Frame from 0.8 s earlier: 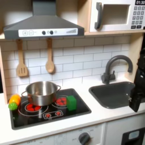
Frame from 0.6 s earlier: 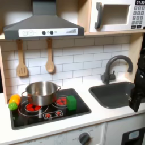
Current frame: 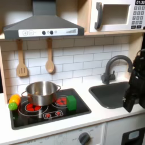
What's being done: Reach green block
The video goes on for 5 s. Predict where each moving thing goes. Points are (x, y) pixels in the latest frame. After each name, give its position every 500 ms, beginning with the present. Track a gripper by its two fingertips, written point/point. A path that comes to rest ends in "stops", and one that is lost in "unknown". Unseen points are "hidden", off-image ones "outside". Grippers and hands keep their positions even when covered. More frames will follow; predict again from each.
gripper: (127, 109)/(140, 106) (112, 103)/(124, 100) (101, 102)/(114, 99) (94, 99)/(106, 96) (85, 96)/(97, 93) (76, 92)/(88, 89) (71, 91)/(82, 88) (72, 92)/(83, 89) (70, 93)/(81, 90) (68, 96)/(79, 93) (67, 97)/(77, 95)

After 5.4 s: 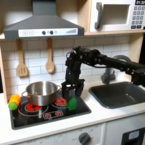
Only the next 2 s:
gripper: (65, 98)/(76, 95) (65, 100)/(75, 97) (65, 103)/(75, 100) (64, 107)/(74, 104) (65, 108)/(75, 105)

